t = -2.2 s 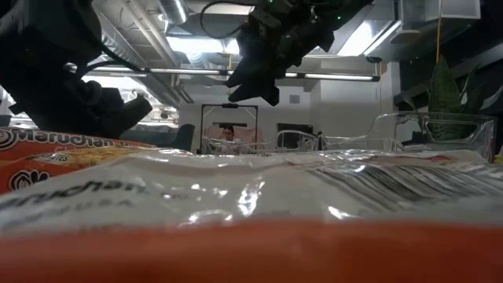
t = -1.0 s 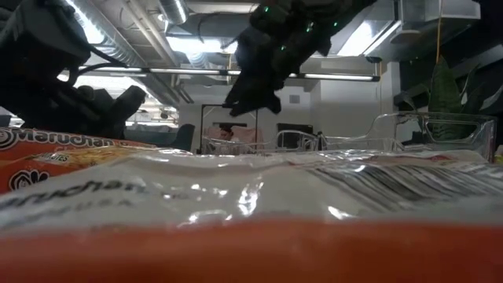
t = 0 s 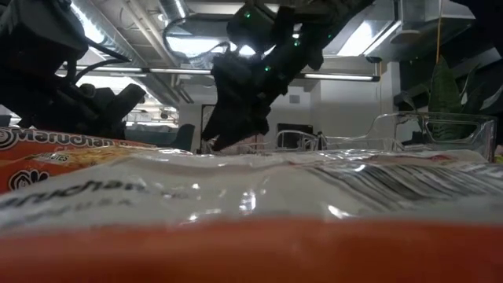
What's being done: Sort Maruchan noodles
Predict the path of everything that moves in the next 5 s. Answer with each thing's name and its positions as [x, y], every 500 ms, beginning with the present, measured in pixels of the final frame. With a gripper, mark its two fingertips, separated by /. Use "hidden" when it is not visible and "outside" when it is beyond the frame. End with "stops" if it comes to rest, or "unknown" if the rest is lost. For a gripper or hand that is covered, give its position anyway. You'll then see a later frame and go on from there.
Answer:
orange Maruchan noodle packet: hidden hidden hidden hidden hidden [196, 145] [233, 124] [263, 111] [263, 125] [262, 138] [262, 150]
robot's left gripper: [129, 190]/[129, 190] [121, 198]/[121, 198] [124, 198]/[124, 198] [126, 196]/[126, 196] [138, 186]/[138, 186] [140, 124]/[140, 124] [138, 81]/[138, 81] [139, 83]/[139, 83] stops
robot's right gripper: [202, 138]/[213, 148] [183, 167]/[209, 185] [165, 156]/[191, 180] [152, 161]/[175, 186] [158, 166]/[165, 175] [166, 137]/[170, 144] [220, 81]/[224, 84] [272, 119]/[273, 115] [278, 143]/[278, 139] [279, 153]/[277, 143] [253, 110]/[254, 107]

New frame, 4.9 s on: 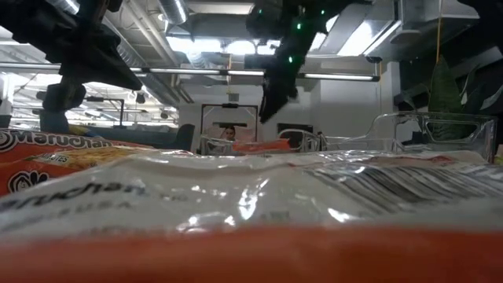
orange Maruchan noodle packet: [60, 156] [60, 156] [60, 156] [60, 156] [64, 164] hidden hidden [141, 161] stops
orange Maruchan noodle packet: [86, 175] [86, 175] [86, 175] [86, 175] [100, 176] [114, 177] stops
orange and white noodle packet with barcode: [251, 219] [251, 219] [251, 219] [251, 219] [262, 220] [269, 222] stops
robot's left gripper: [141, 86]/[141, 86] [143, 86]/[143, 86] [116, 68]/[116, 68] [51, 115]/[51, 115] [17, 185]/[17, 185] [76, 190]/[76, 190] [112, 152]/[112, 152] [90, 175]/[90, 175] [72, 199]/[72, 199] [70, 201]/[70, 201] [80, 198]/[80, 198]
robot's right gripper: [260, 122]/[260, 115] [255, 125]/[256, 125] [247, 73]/[247, 79] [218, 49]/[210, 57] [175, 38]/[166, 51] [178, 101]/[174, 104] [178, 105]/[181, 111] [175, 102]/[179, 109] [177, 109]/[195, 125] [143, 141]/[164, 164] [140, 156]/[156, 176]

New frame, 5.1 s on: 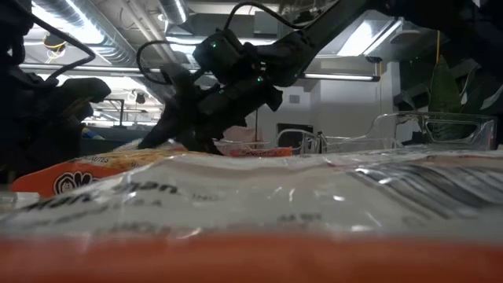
orange Maruchan noodle packet: [262, 154] [262, 154] [262, 154] [262, 154] [262, 154] [256, 154] [256, 154] [256, 154] [256, 154] [253, 155] [248, 154]
orange Maruchan noodle packet: [143, 159] [162, 134] [214, 108] [251, 122] [255, 142] [239, 143] [235, 150] stops
robot's left gripper: [82, 198]/[82, 198] [78, 157]/[78, 157] [95, 109]/[95, 109] [97, 109]/[97, 109] [98, 110]/[98, 110] [99, 110]/[99, 110] [99, 109]/[99, 109] [99, 110]/[99, 110] [102, 109]/[102, 109] stops
robot's right gripper: [138, 151]/[150, 167] [149, 124]/[156, 136] [224, 83]/[228, 84] [254, 124]/[256, 119] [255, 148]/[257, 143] [238, 143]/[245, 133] [238, 116]/[240, 117] [247, 150]/[247, 150] [243, 136]/[243, 137] [259, 149]/[259, 149] [265, 151]/[265, 151]

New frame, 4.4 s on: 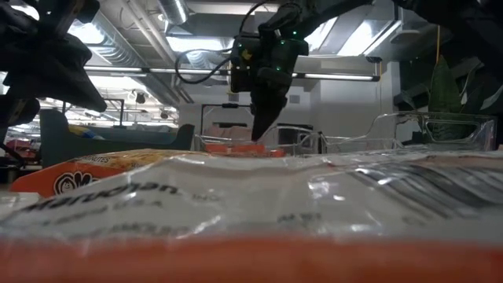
orange Maruchan noodle packet: [255, 155] [249, 155] [243, 154] [240, 154] [240, 154] [240, 154] [240, 154] [240, 154] hidden hidden hidden
robot's left gripper: [104, 108]/[104, 108] [104, 108]/[104, 108] [105, 106]/[105, 106] [173, 69]/[173, 68] [220, 120]/[220, 120] [203, 183]/[203, 183] [204, 164]/[204, 164] [220, 154]/[220, 154] [194, 193]/[194, 193] [190, 194]/[190, 194] [201, 187]/[201, 187]
robot's right gripper: [257, 146]/[257, 146] [267, 151]/[267, 151] [276, 164]/[276, 164] [280, 55]/[280, 55] [344, 5]/[342, 9] [297, 66]/[301, 84] [270, 113]/[283, 129] [270, 110]/[283, 125] [269, 114]/[283, 128] [233, 101]/[252, 125] [219, 108]/[240, 130]

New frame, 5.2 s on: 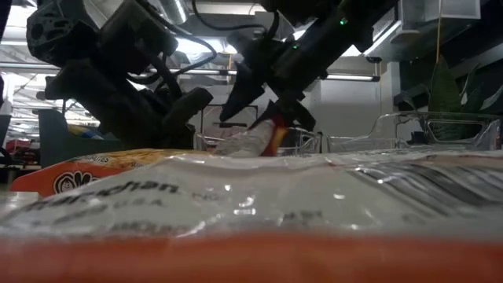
red Maruchan noodle packet: [250, 146] [250, 145] [251, 145] [254, 142] [289, 111] [360, 86] [394, 111] [409, 131] [424, 147] [422, 149] hidden
robot's left gripper: [204, 197]/[204, 197] [200, 203]/[200, 203] [198, 205]/[198, 205] [200, 203]/[200, 203] [206, 156]/[206, 156] [208, 143]/[208, 142] [206, 145]/[206, 145] [205, 146]/[205, 146] [205, 145]/[205, 145] [207, 143]/[207, 143] [219, 133]/[219, 133]
robot's right gripper: [221, 120]/[243, 139] [236, 108]/[257, 120] [233, 139]/[256, 153] [231, 166]/[247, 177] [262, 112]/[268, 116] [374, 85]/[374, 83] [402, 128]/[398, 127] [416, 137]/[408, 137] [429, 145]/[407, 143] [401, 94]/[384, 99] [365, 75]/[356, 81]

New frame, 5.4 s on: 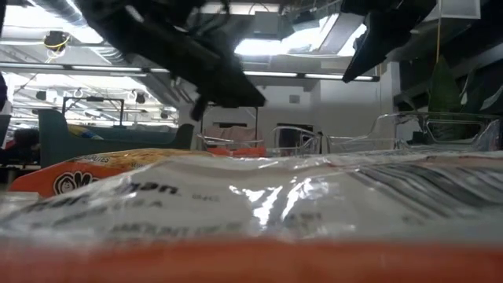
robot's left gripper: [266, 101]/[266, 101] [287, 160]/[287, 160] [271, 192]/[271, 192] [296, 155]/[296, 155] [288, 182]/[288, 182] [277, 194]/[277, 194] [270, 199]/[270, 199] [248, 188]/[248, 188] [242, 160]/[242, 160] [222, 161]/[222, 161] [194, 185]/[194, 185]
robot's right gripper: [349, 74]/[344, 81] [347, 74]/[345, 83] [339, 75]/[340, 83] [338, 81]/[340, 89] [337, 82]/[340, 90] [327, 108]/[333, 114] [326, 114]/[333, 119] [323, 113]/[331, 118] [320, 111]/[328, 116] [319, 111]/[328, 115] [310, 107]/[319, 114]

